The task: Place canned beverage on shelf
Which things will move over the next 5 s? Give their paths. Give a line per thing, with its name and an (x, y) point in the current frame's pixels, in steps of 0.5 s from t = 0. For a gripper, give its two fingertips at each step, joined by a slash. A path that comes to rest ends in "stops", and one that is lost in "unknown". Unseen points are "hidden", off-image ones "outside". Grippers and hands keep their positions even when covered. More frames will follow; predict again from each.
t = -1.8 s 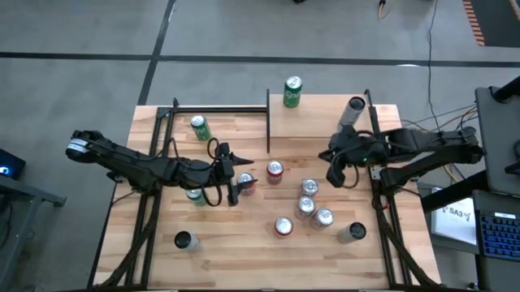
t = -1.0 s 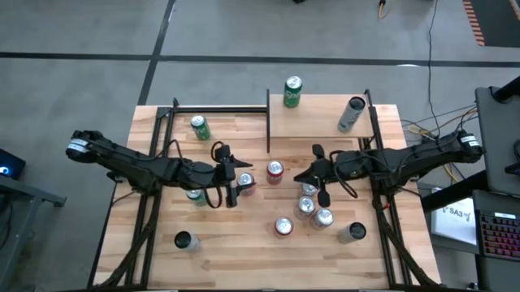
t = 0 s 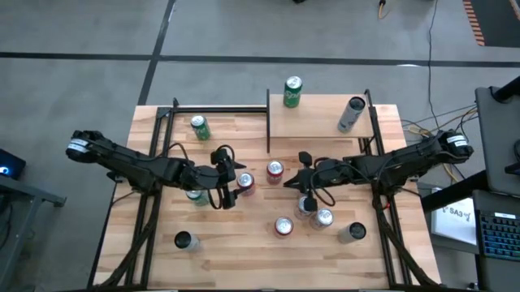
red soda can: (247, 184) (247, 184) (247, 184) (247, 184) (247, 184) (247, 184) (247, 184) (248, 180) (250, 172) (252, 164) (262, 155)
robot's left gripper: (246, 167)/(250, 187) (244, 170)/(246, 190) (244, 171)/(247, 191) (247, 169)/(250, 189) (247, 169)/(250, 188) (246, 168)/(251, 187) (245, 168)/(250, 186) (251, 172)/(256, 189) (250, 171)/(255, 185) (249, 157)/(254, 172) (264, 140)/(271, 157)
robot's right gripper: (282, 185)/(282, 184) (282, 182)/(282, 182) (282, 182)/(282, 182) (282, 182)/(282, 182) (282, 182)/(282, 182) (282, 182)/(282, 182) (281, 182)/(281, 182) (281, 182)/(281, 181) (281, 181)/(281, 181) (280, 180)/(280, 179) (296, 174)/(296, 174)

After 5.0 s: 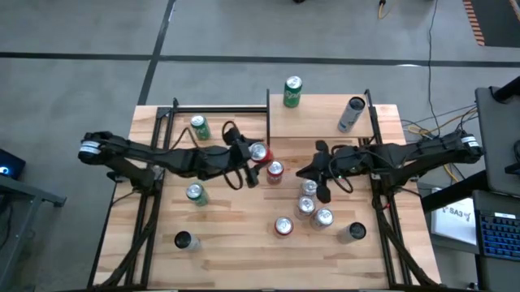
red soda can: (262, 155) (275, 151) (274, 153) (274, 155) (274, 156) (274, 155) (275, 155) (282, 146) (296, 130) (305, 121) (311, 120)
robot's left gripper: (264, 140)/(271, 157) (277, 135)/(285, 152) (276, 139)/(283, 155) (276, 140)/(284, 157) (276, 141)/(284, 158) (276, 141)/(284, 158) (274, 138)/(284, 160) (258, 128)/(268, 152) (245, 134)/(254, 157) stops
robot's right gripper: (296, 174)/(296, 174) (301, 164)/(301, 164) (286, 170)/(289, 157) (273, 171)/(278, 150) (264, 165)/(270, 149) (265, 165)/(270, 149) (265, 165)/(270, 149) (273, 153)/(280, 138) (286, 129)/(297, 120) (294, 122)/(306, 116) (299, 120)/(312, 115)

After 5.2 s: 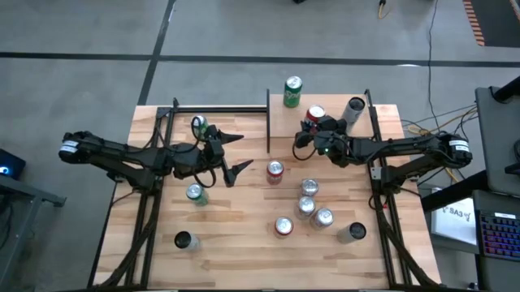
robot's left gripper: (244, 136)/(253, 159) (244, 136)/(253, 159) (244, 136)/(253, 159) (244, 136)/(253, 159) (244, 136)/(253, 159) (244, 136)/(253, 159) (249, 139)/(259, 161) (249, 139)/(258, 161) (249, 139)/(257, 161) (243, 147)/(244, 150) (230, 146)/(230, 146)
robot's right gripper: (302, 120)/(316, 116) (304, 122)/(318, 118) (305, 121)/(320, 117) (303, 118)/(319, 113) (303, 112)/(320, 107) (305, 106)/(321, 97) (294, 126)/(304, 111) (291, 136)/(300, 119) (298, 129)/(302, 123) (305, 130)/(305, 130) (305, 128)/(305, 128)

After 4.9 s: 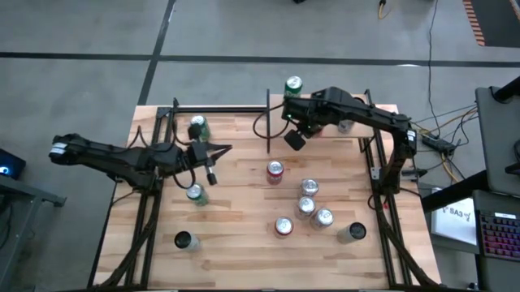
red soda can: (316, 124) (316, 124) (316, 124) (316, 124) (316, 124) (316, 122) (317, 116) (320, 107) (321, 107) (324, 102) (325, 103)
robot's right gripper: (305, 129)/(305, 129) (306, 127)/(306, 127) (307, 125)/(307, 125) (309, 129)/(309, 129) (318, 126)/(318, 126) (320, 117)/(320, 117) (322, 113)/(322, 113) (323, 107)/(323, 107) (316, 103)/(316, 103) (321, 96)/(321, 96) (321, 103)/(321, 103)

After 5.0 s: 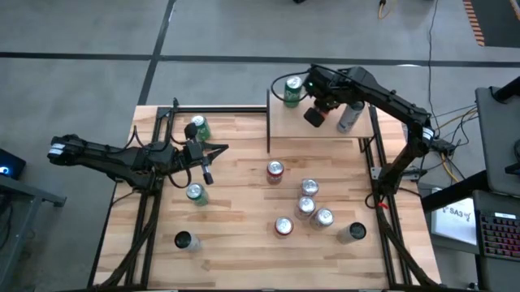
robot's right gripper: (321, 103)/(321, 103) (327, 99)/(327, 99) (324, 96)/(324, 96) (326, 95)/(326, 95) (327, 95)/(327, 95) (321, 81)/(321, 81) (321, 83)/(321, 83) (322, 85)/(322, 85) (324, 88)/(324, 88) (324, 89)/(324, 89) (325, 102)/(325, 102)

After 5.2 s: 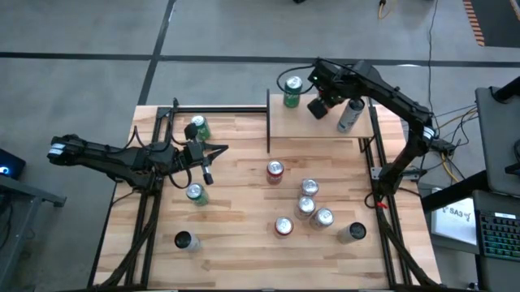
robot's left gripper: (228, 146)/(228, 146) (228, 146)/(228, 146) (239, 162)/(239, 162) (248, 170)/(248, 170) (258, 173)/(258, 173) (255, 166)/(255, 166) (252, 162)/(252, 162) (237, 160)/(237, 160) (223, 156)/(223, 156) stops
robot's right gripper: (329, 97)/(329, 97) (326, 94)/(326, 94) (317, 105)/(317, 105) (318, 130)/(318, 130) (317, 149)/(317, 149) (322, 112)/(322, 112) (319, 95)/(319, 95) (317, 99)/(317, 99) (317, 101)/(317, 101) (324, 102)/(324, 102) (327, 99)/(327, 99)

